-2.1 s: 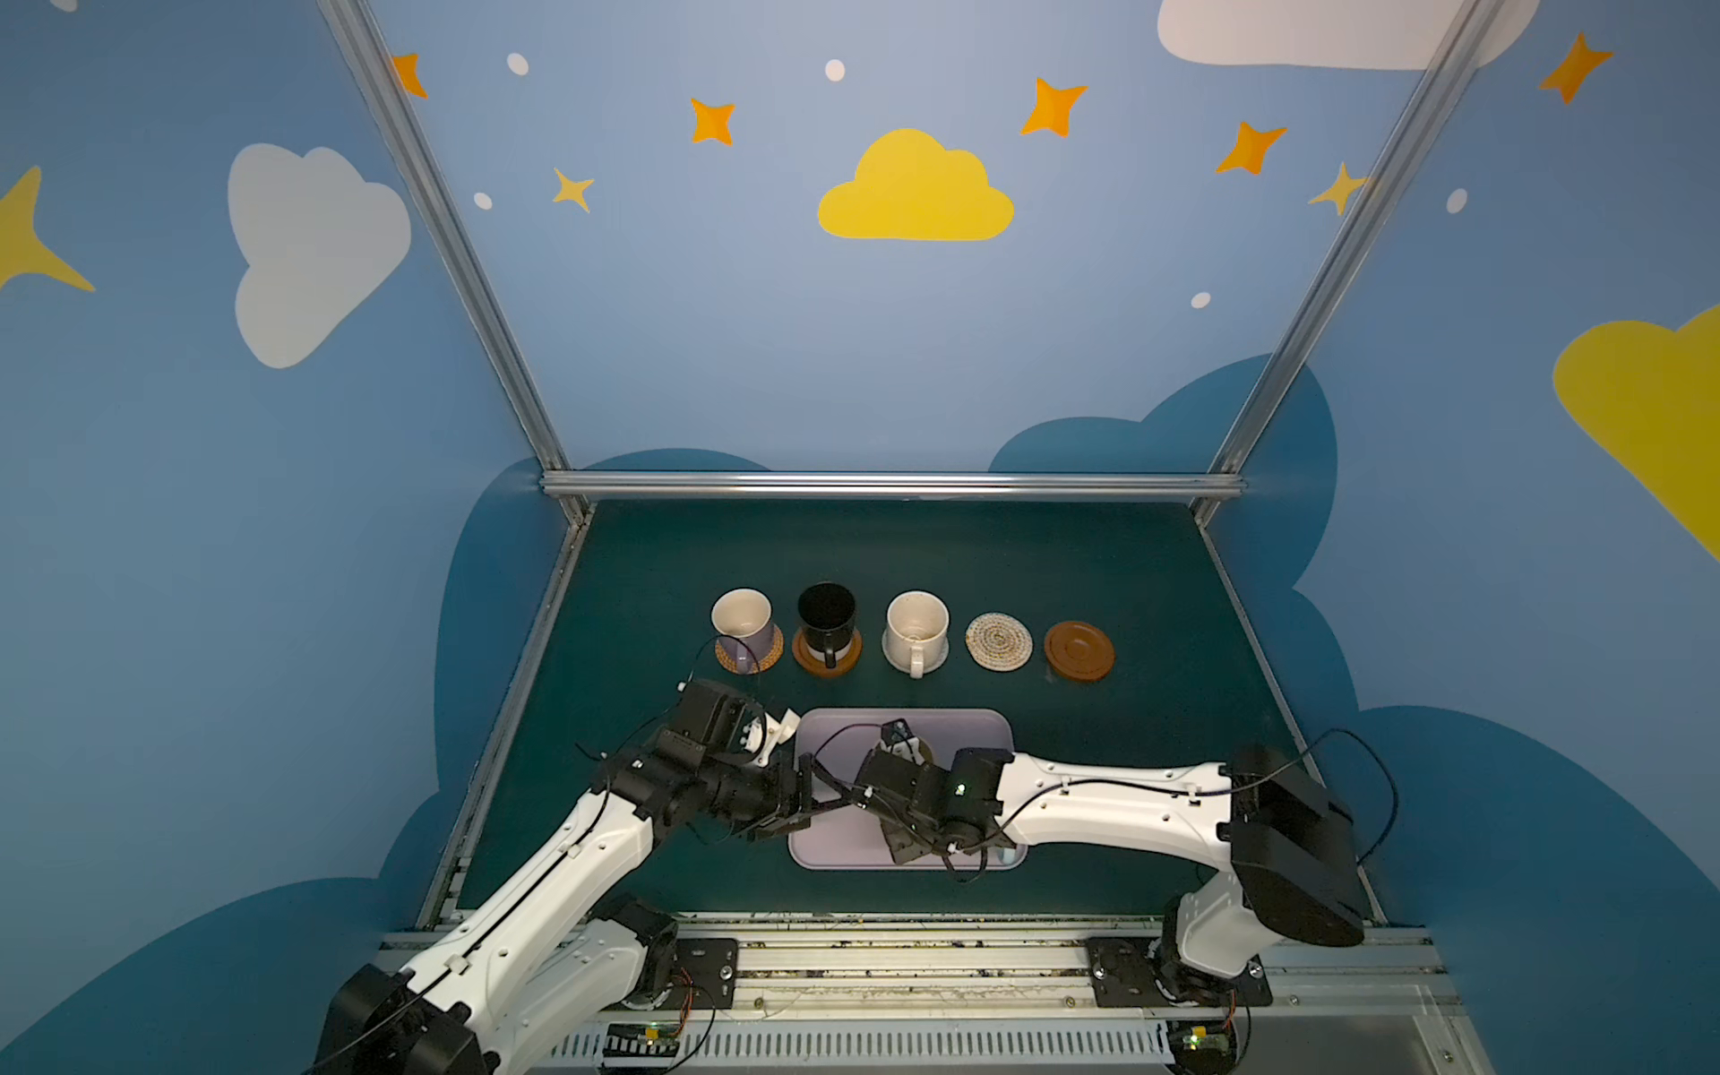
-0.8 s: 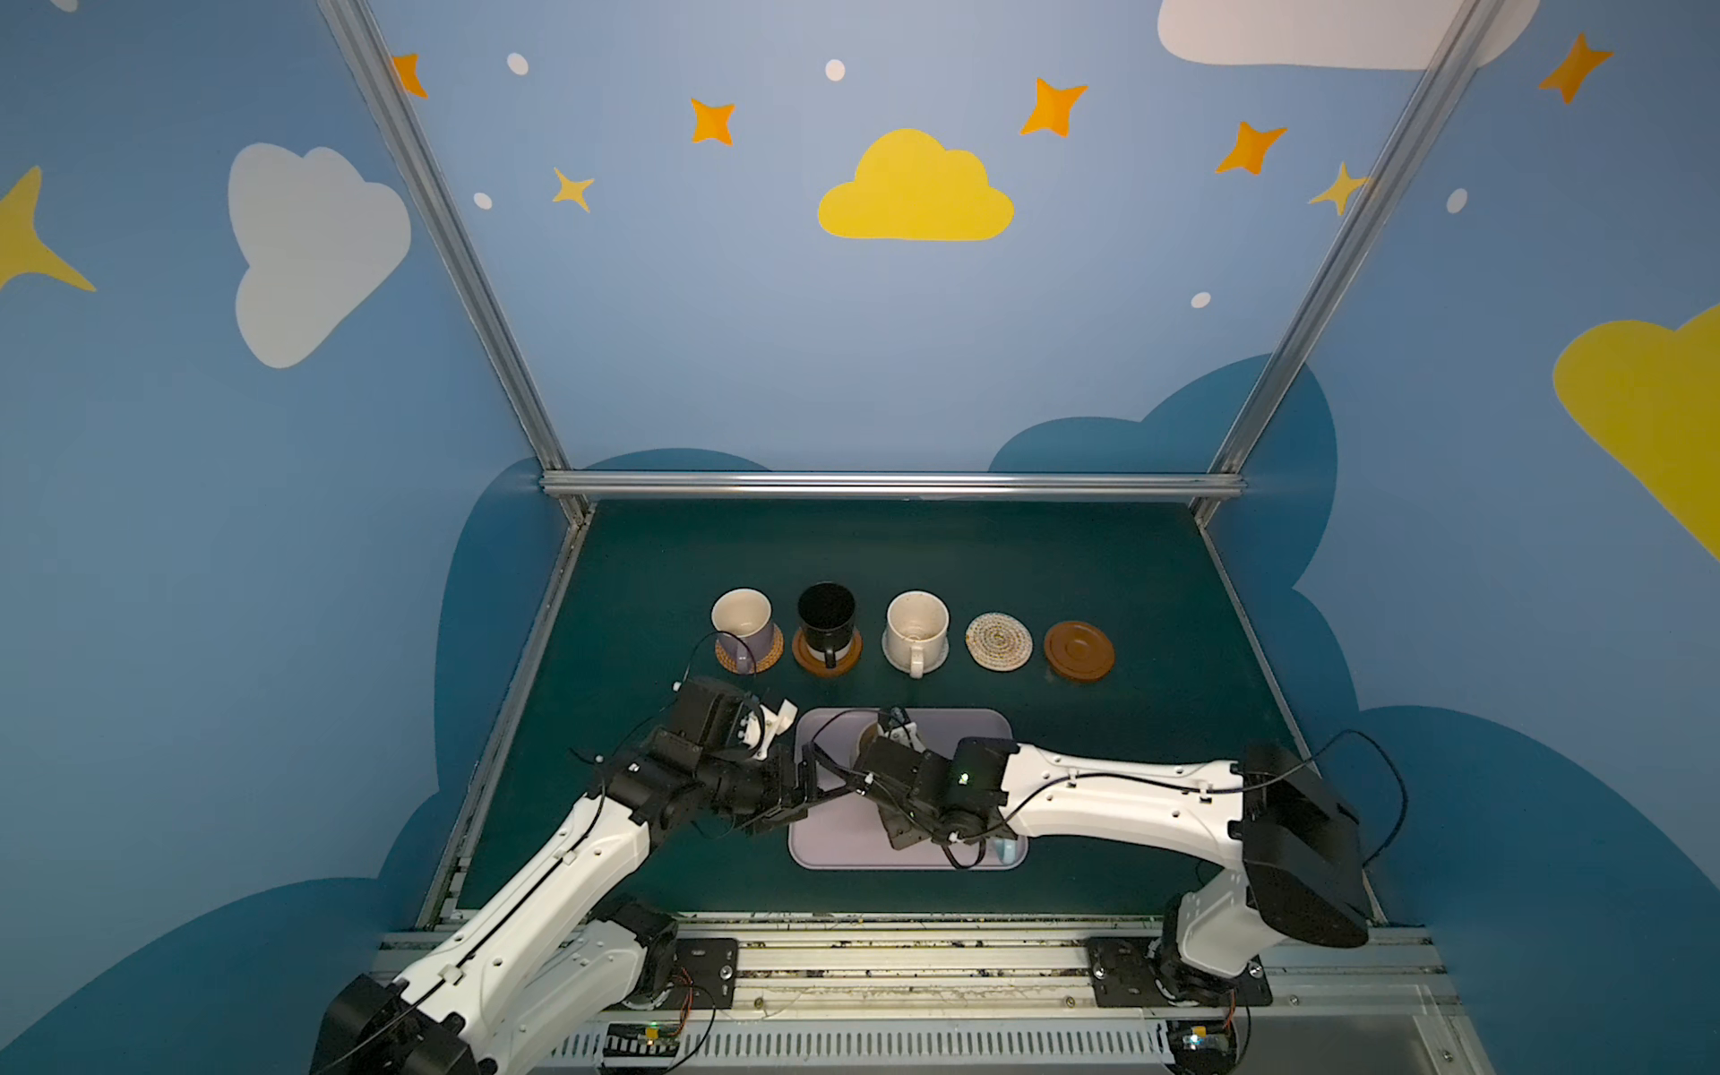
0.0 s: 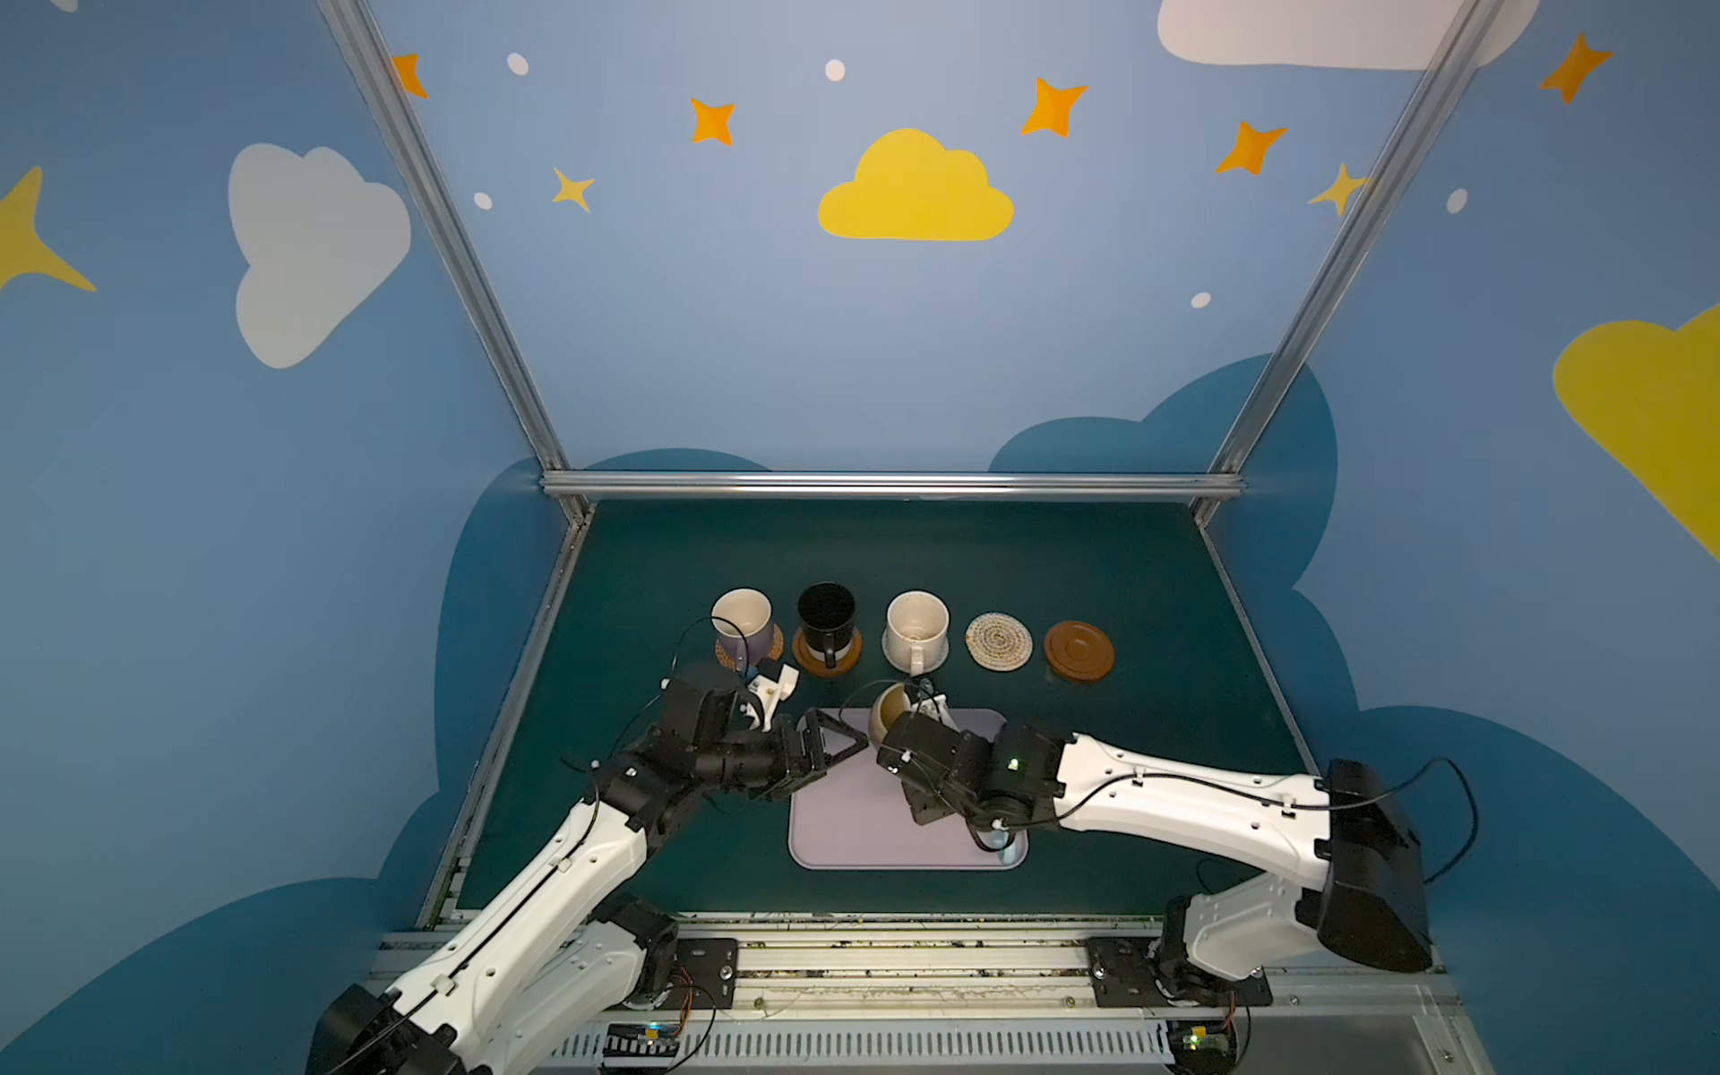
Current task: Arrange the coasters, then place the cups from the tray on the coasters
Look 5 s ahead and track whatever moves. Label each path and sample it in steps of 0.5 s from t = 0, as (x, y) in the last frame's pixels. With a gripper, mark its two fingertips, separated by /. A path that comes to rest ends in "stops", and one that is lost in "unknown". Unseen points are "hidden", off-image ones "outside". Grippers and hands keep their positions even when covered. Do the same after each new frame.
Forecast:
tan mug: (903, 720) (957, 669) (993, 645) (1004, 631) stops
left gripper: (855, 755)/(868, 736) (879, 712)/(890, 696) (919, 682)/(932, 660) (938, 666)/(950, 644) (952, 666)/(961, 643) stops
right gripper: (898, 755)/(908, 744) (959, 707)/(970, 699) (994, 681)/(1004, 673) (999, 666)/(1010, 658) stops

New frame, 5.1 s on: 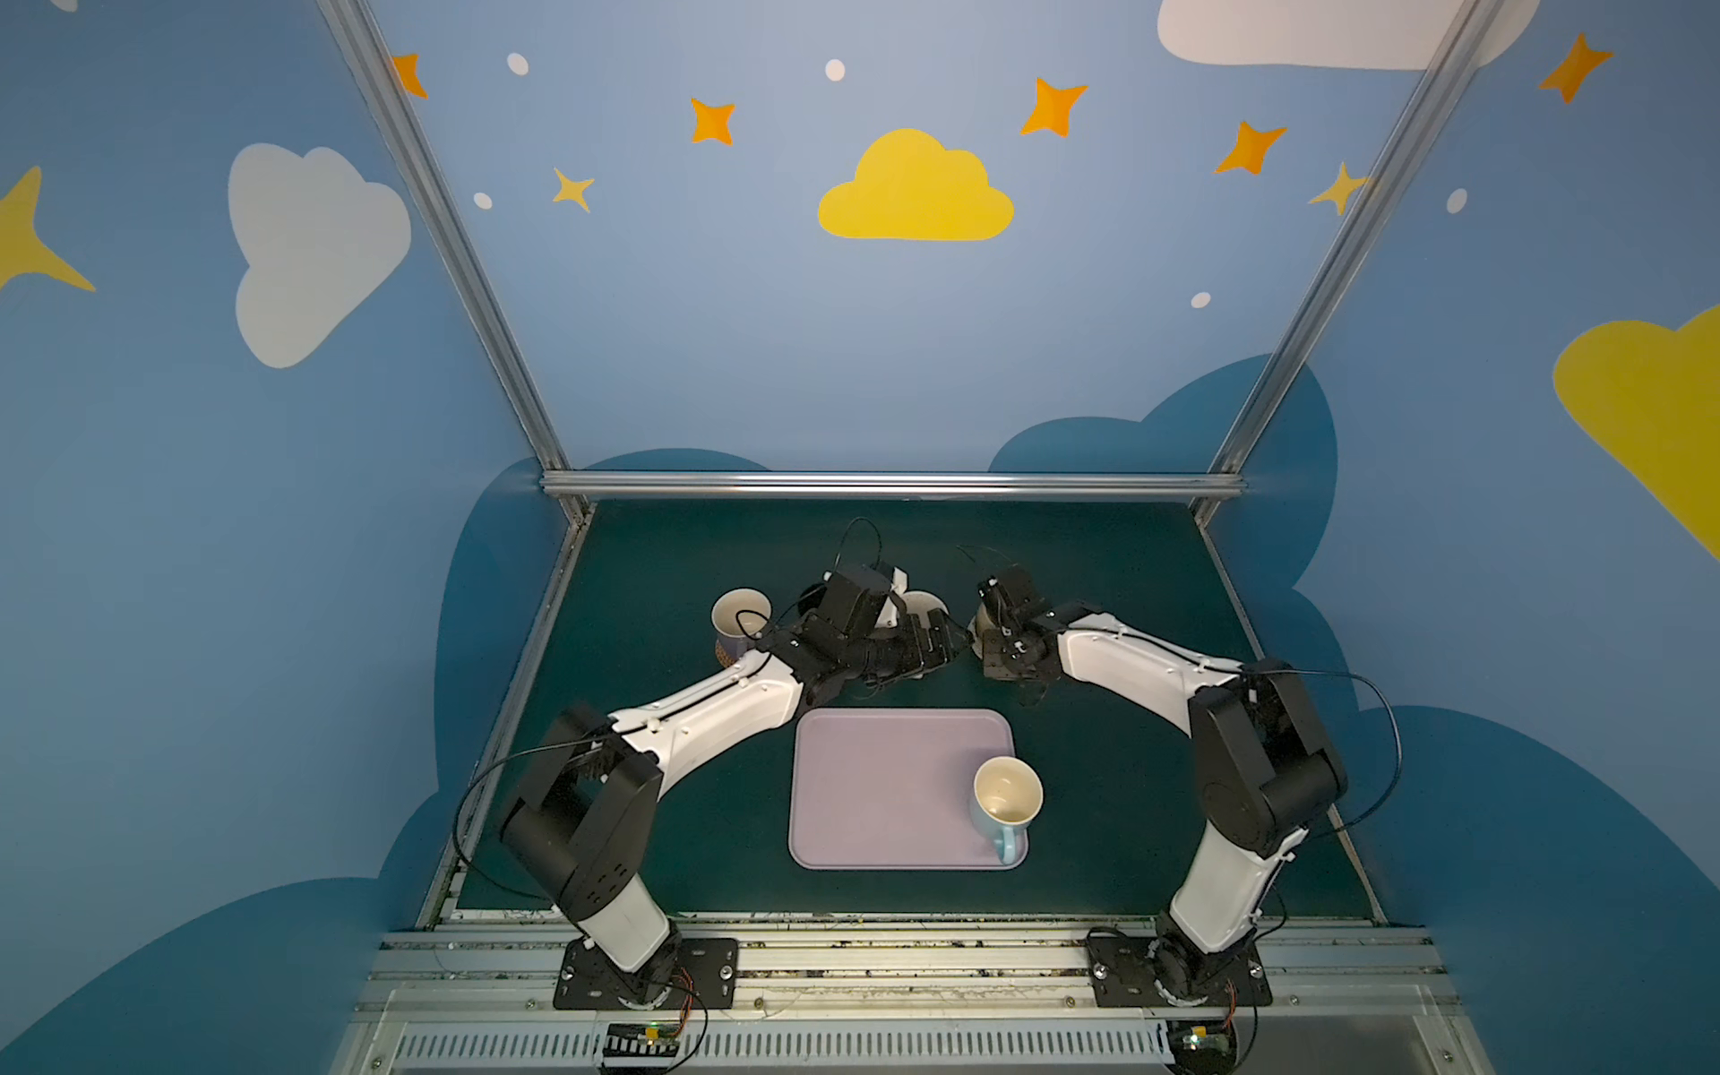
light blue mug: (1005, 801) (1005, 801) (1005, 801) (1005, 801) (1005, 801) (1005, 801) (1007, 799) (1006, 794) (1003, 791) (1000, 777) (1005, 747)
left gripper: (959, 656)/(970, 634) (959, 656)/(970, 634) (966, 654)/(975, 633) (964, 671)/(971, 648) (952, 701)/(959, 679) (936, 733)/(948, 716) (933, 739)/(948, 723) (933, 773)/(947, 757) (931, 791)/(947, 775) (927, 777)/(943, 761) (918, 747)/(934, 731)
right gripper: (1000, 664)/(1010, 658) (992, 666)/(1016, 658) (996, 665)/(1016, 646) (1011, 701)/(1022, 669) (1017, 765)/(1026, 728) (998, 835)/(1018, 809) (997, 847)/(1018, 829) (999, 840)/(1014, 830) (997, 836)/(1010, 828) (994, 822)/(1007, 814) (1002, 791)/(1016, 783)

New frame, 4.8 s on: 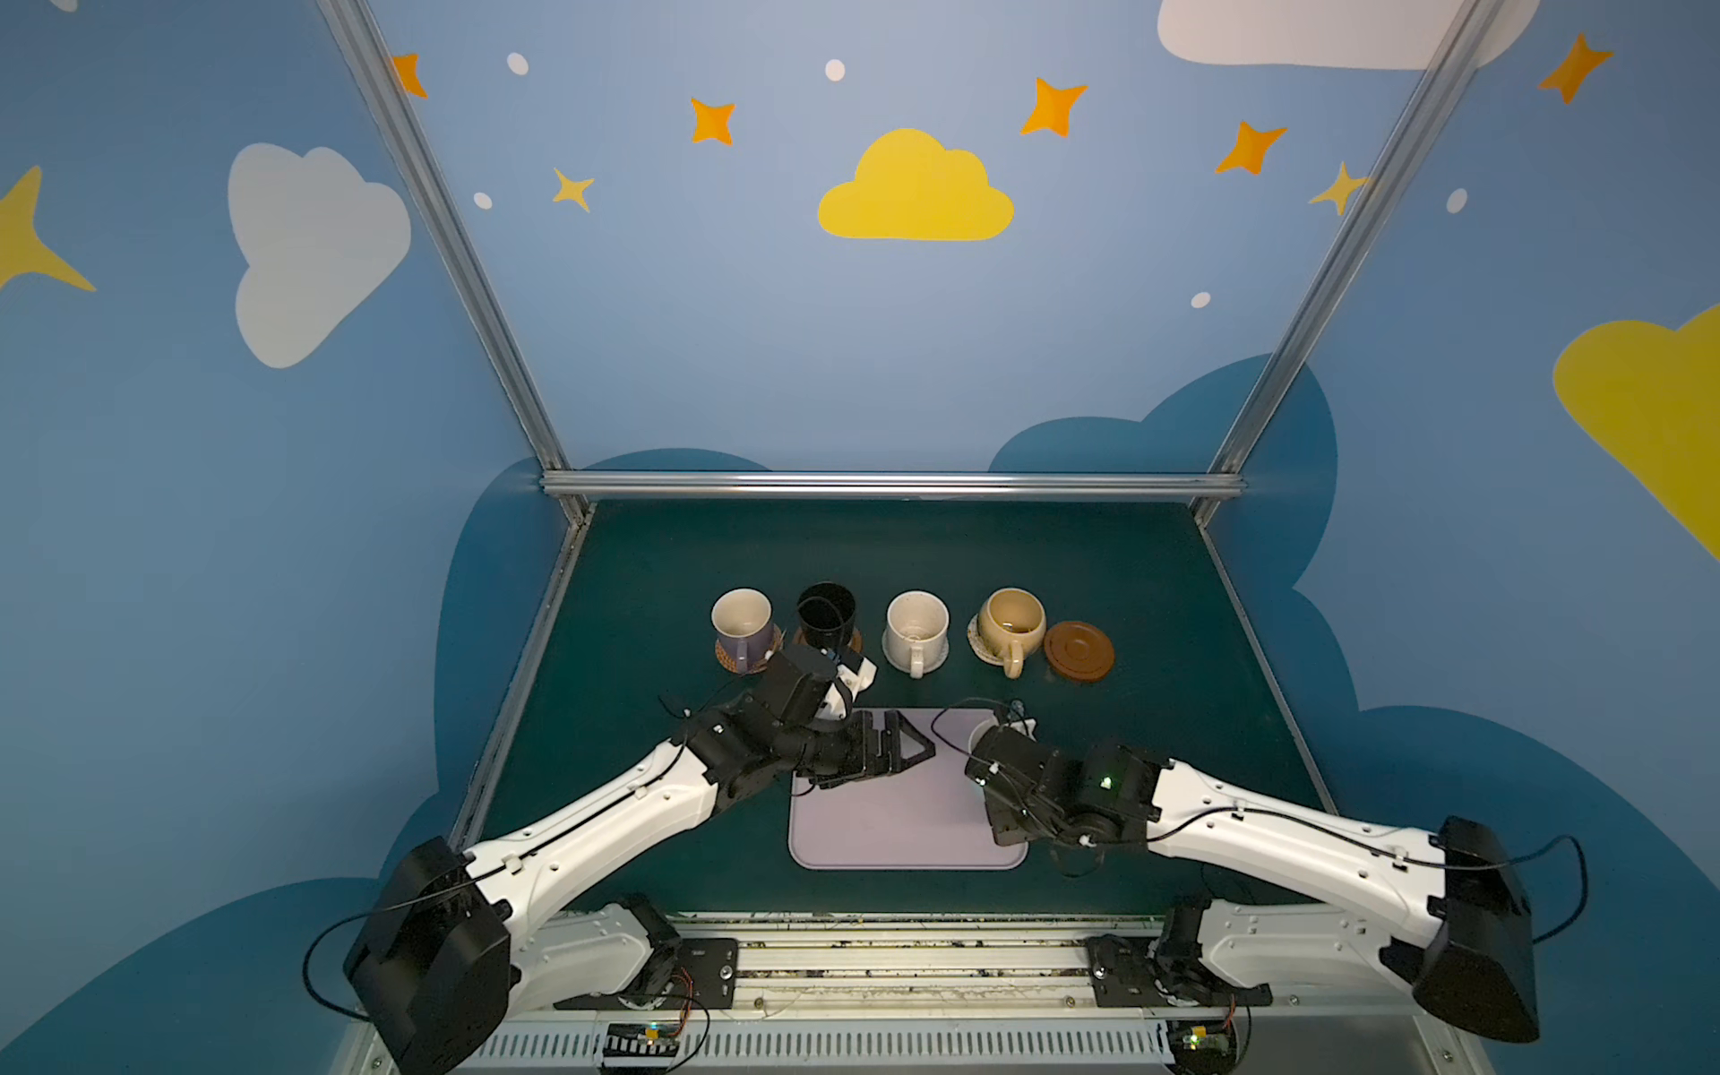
light blue mug: (1000, 761) (1012, 727) (1023, 692) (1056, 661) (1082, 634) (1107, 607) (1099, 614) (1091, 621) stops
left gripper: (919, 761)/(935, 744) (920, 725)/(935, 708) (945, 685)/(956, 664) (990, 661)/(1002, 640) (1019, 649)/(1029, 629) (1048, 637)/(1056, 618) (1048, 636)/(1056, 617) (1048, 634)/(1056, 615) (1045, 640)/(1053, 621) stops
right gripper: (997, 806)/(1010, 798) (1010, 769)/(1023, 760) (1028, 729)/(1038, 718) (1058, 693)/(1069, 682) (1081, 662)/(1092, 653) (1105, 632)/(1115, 623) (1094, 634)/(1104, 626) (1083, 637)/(1094, 629) stops

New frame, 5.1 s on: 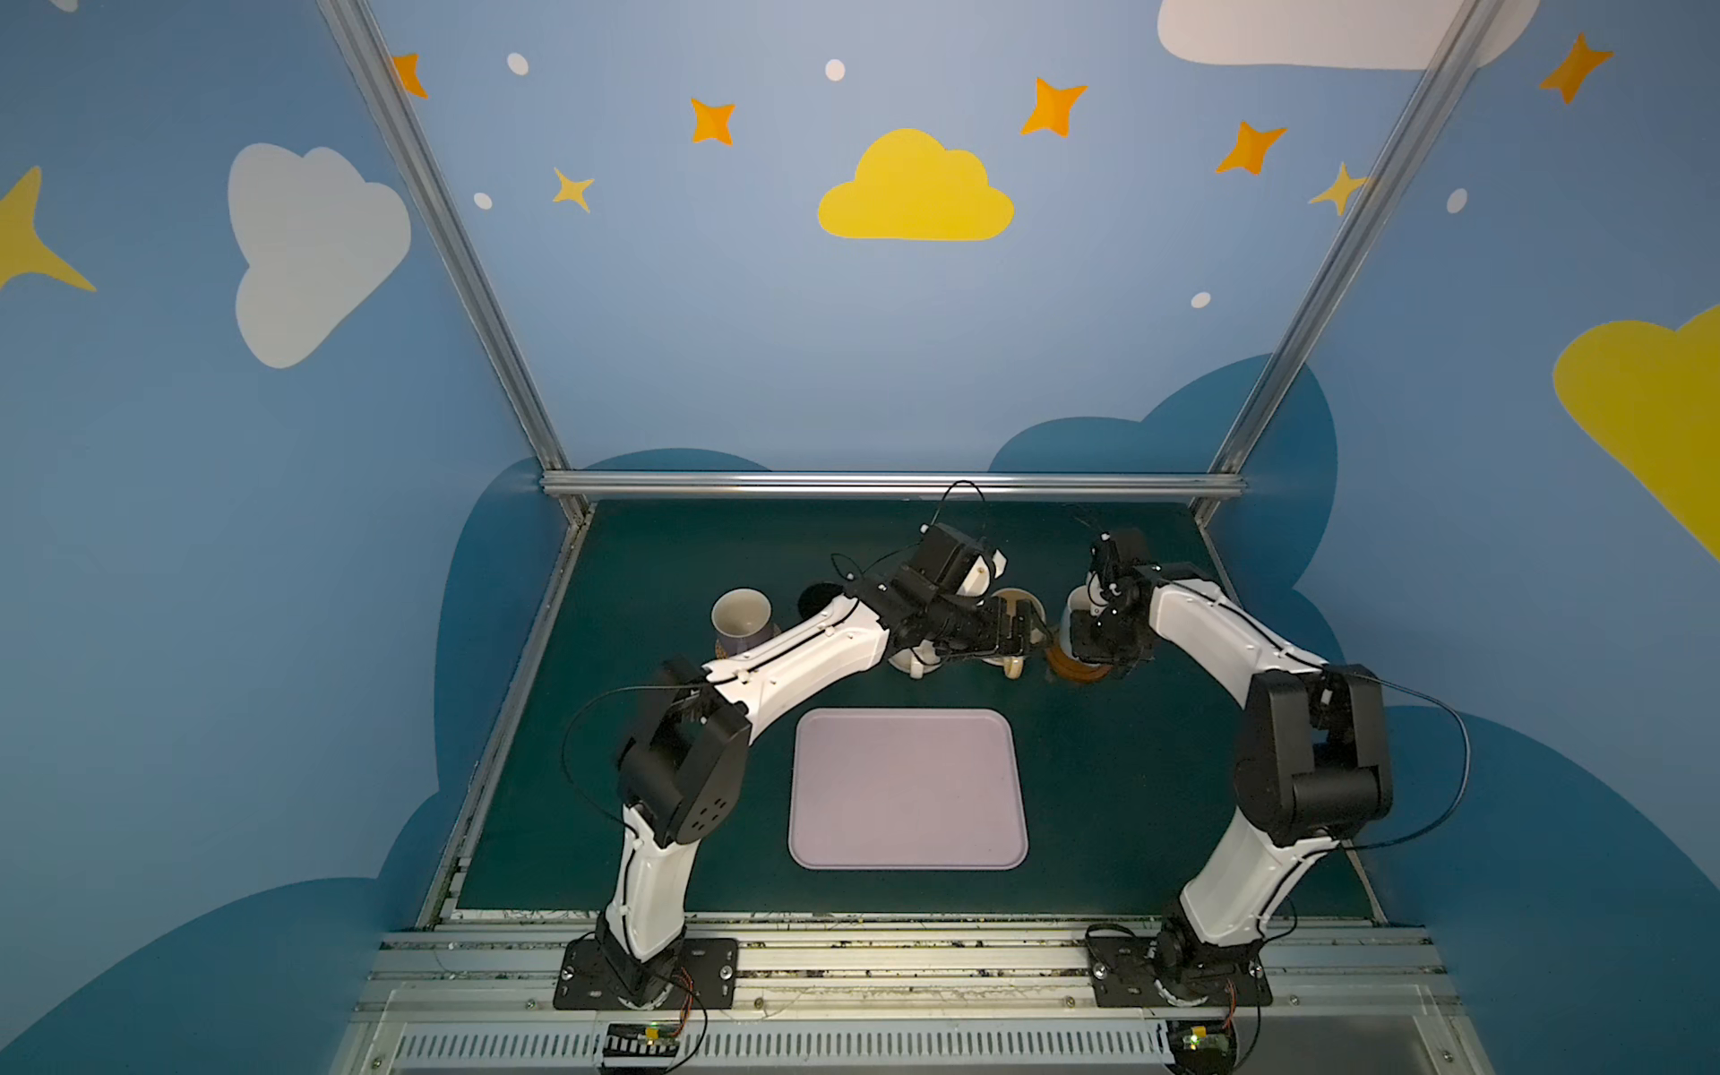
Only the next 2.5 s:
left gripper: (1037, 645)/(1048, 626) (1032, 645)/(1043, 626) (916, 666)/(927, 640) (848, 679)/(858, 651) (780, 691)/(789, 663) (726, 701)/(734, 672)
right gripper: (1078, 648)/(1088, 640) (1072, 656)/(1088, 634) (1099, 664)/(1110, 629) (1097, 671)/(1106, 638) (1095, 679)/(1102, 646) (1094, 685)/(1099, 653)

